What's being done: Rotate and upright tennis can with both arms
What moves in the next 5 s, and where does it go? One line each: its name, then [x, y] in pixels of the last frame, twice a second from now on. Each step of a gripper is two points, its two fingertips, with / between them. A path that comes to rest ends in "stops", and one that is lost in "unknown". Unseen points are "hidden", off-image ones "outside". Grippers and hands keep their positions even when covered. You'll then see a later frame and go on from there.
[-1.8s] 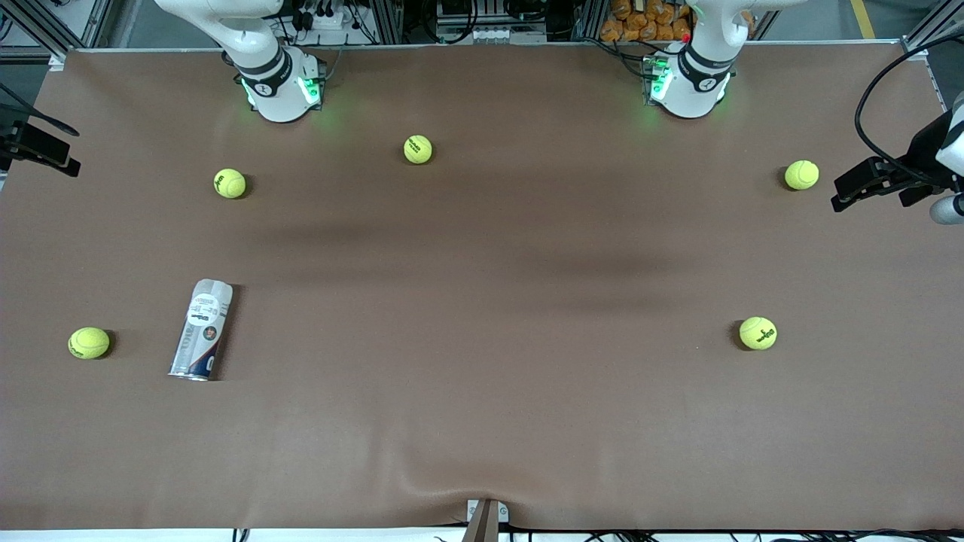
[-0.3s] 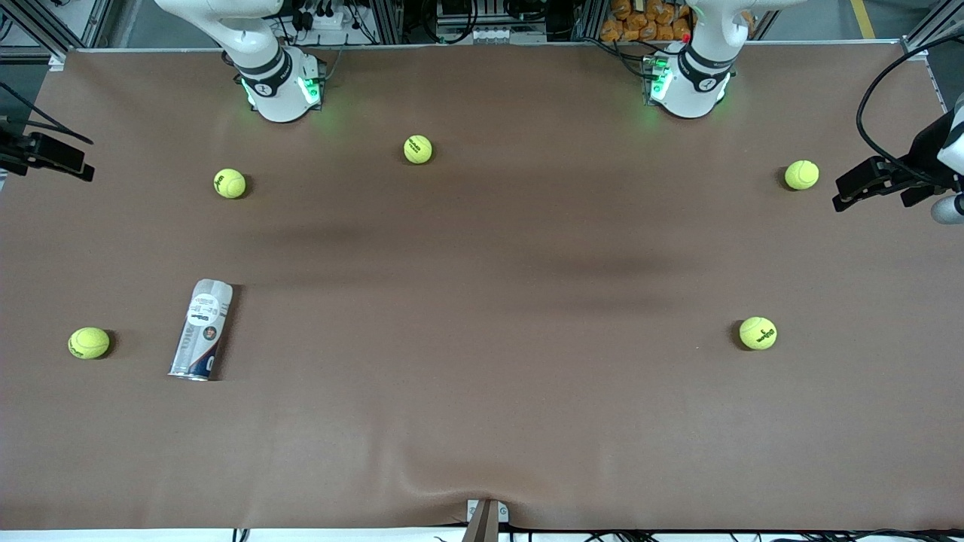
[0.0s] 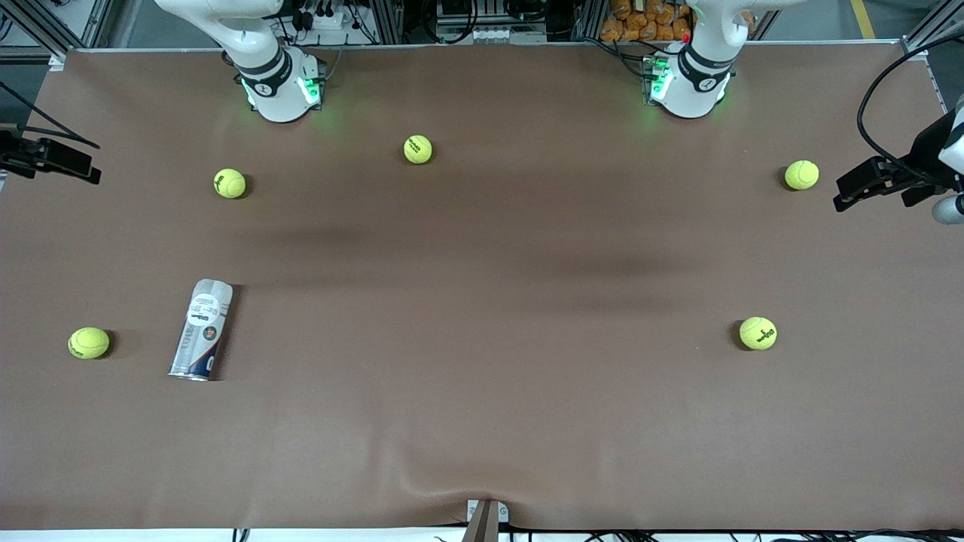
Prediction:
robot's right gripper: [37, 172]/[97, 177] [63, 188]/[118, 192] [95, 214]/[146, 220] [109, 253]/[158, 257] [131, 295]/[176, 298] [148, 309]/[191, 311] [154, 324]/[196, 325] [161, 343]/[202, 344] [170, 340]/[209, 341] [187, 321]/[223, 323] [192, 322]/[219, 322]

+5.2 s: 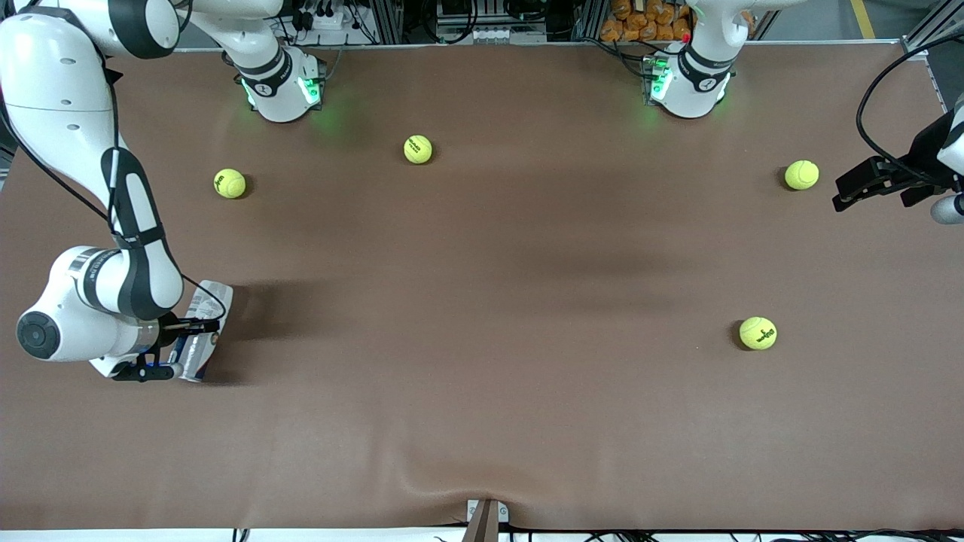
white and blue tennis can: [200, 331] [279, 330] [359, 329] [428, 324] [459, 311] [464, 314] [466, 307] [468, 285] [469, 264] [469, 261] [468, 270]
robot's left gripper: [838, 207]/[901, 202] [838, 207]/[901, 202] [838, 207]/[901, 202] [838, 207]/[901, 202] [836, 207]/[899, 202] [818, 222]/[877, 218] [785, 233]/[843, 232] [737, 249]/[783, 251] [686, 273]/[718, 274] [645, 284]/[669, 285] [611, 288]/[630, 292]
robot's right gripper: [192, 325]/[215, 324] [174, 350]/[201, 342] [258, 369]/[278, 346] [428, 320]/[434, 292] [458, 321]/[459, 294] [458, 333]/[456, 295] [413, 339]/[416, 295] [266, 351]/[298, 304] [120, 291]/[181, 264] [67, 199]/[127, 196] [57, 178]/[115, 184]

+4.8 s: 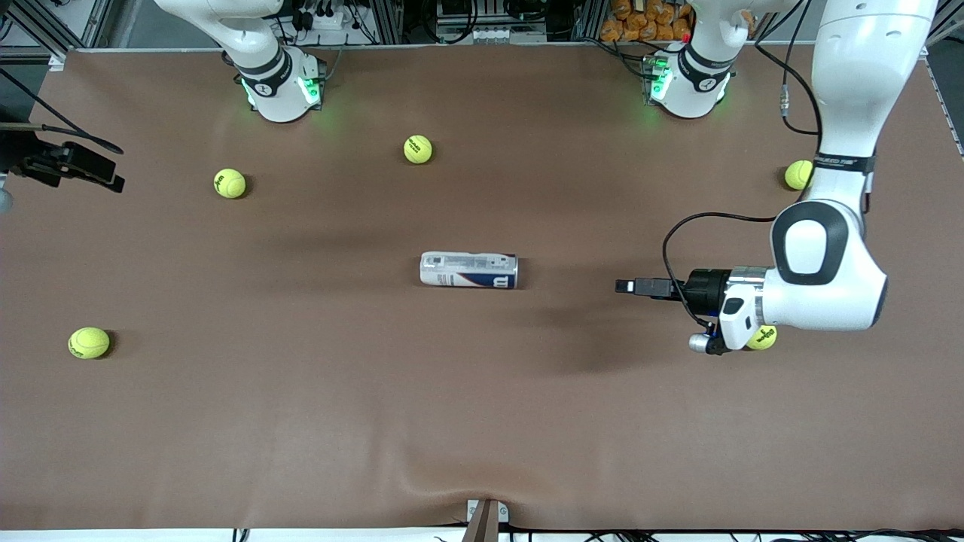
robot's left gripper: [617, 287]/[639, 289] [604, 294]/[616, 299] [578, 298]/[588, 304] [541, 297]/[552, 303] [512, 288]/[524, 293] [509, 283]/[520, 286] [496, 276]/[507, 278] [497, 281]/[500, 282] [500, 291]/[500, 291] [493, 293]/[494, 293] [483, 292]/[485, 292]
robot's right gripper: [62, 182]/[120, 186] [54, 176]/[113, 181] [54, 175]/[113, 181] [58, 175]/[117, 180] [63, 175]/[122, 179] [65, 175]/[124, 179] [67, 174]/[126, 178] [64, 174]/[123, 179] [42, 177]/[101, 184] [45, 180]/[103, 187] [49, 183]/[107, 189]

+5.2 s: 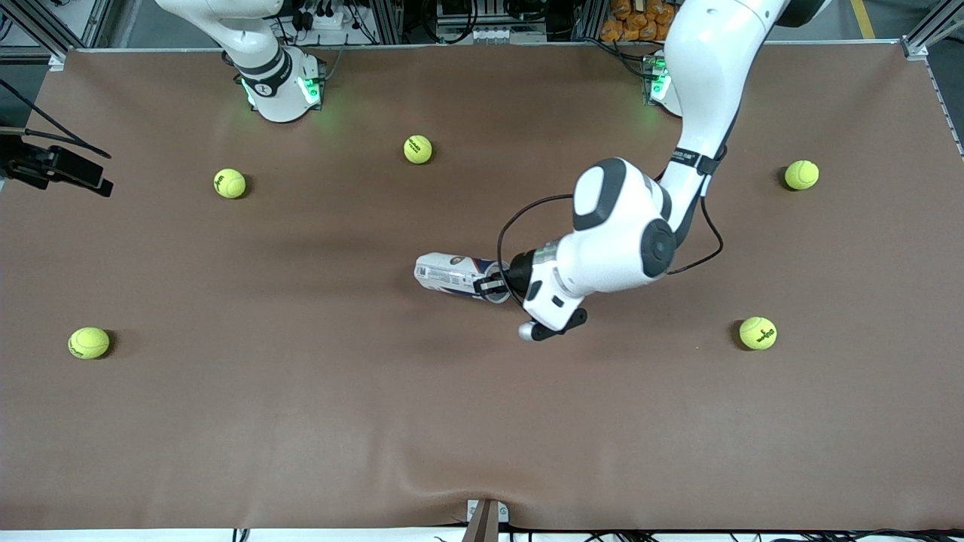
white and blue tennis can: [462, 277] [474, 275] [485, 258] [493, 246] [501, 234] [496, 237] [492, 240] stops
robot's left gripper: [475, 287]/[477, 286] [475, 284]/[477, 283] [488, 257]/[490, 256] [492, 243]/[494, 242] [484, 236]/[487, 235] [479, 243]/[482, 243] [474, 244]/[476, 243] [462, 248]/[486, 239] [457, 244]/[487, 233] [469, 232]/[515, 215] [536, 242]/[586, 217]

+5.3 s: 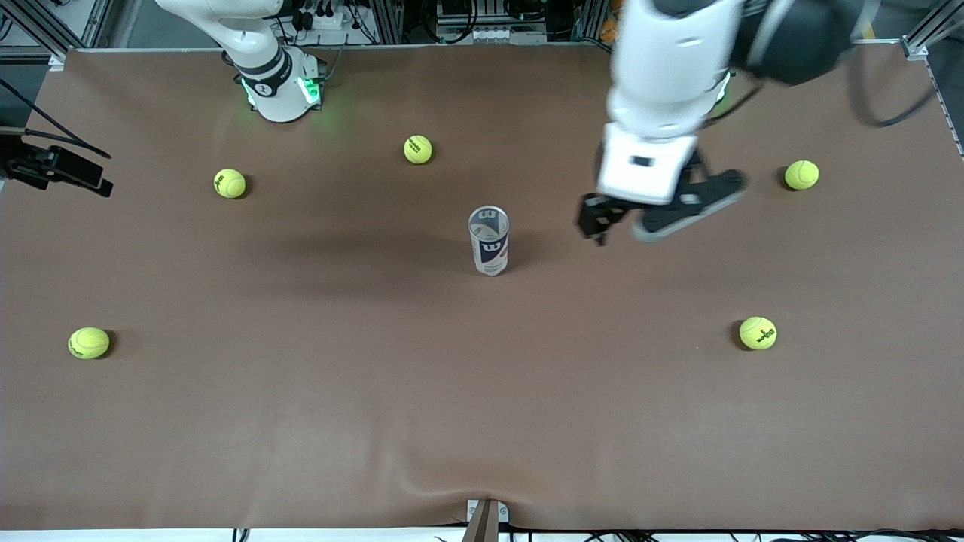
robot's left gripper: [601, 241]/[655, 215] [739, 252]/[802, 229] [739, 257]/[800, 236] [788, 261]/[846, 245] [797, 241]/[855, 224] [792, 220]/[852, 205] [798, 215]/[859, 203] [820, 213]/[883, 207] [818, 213]/[879, 207] stops

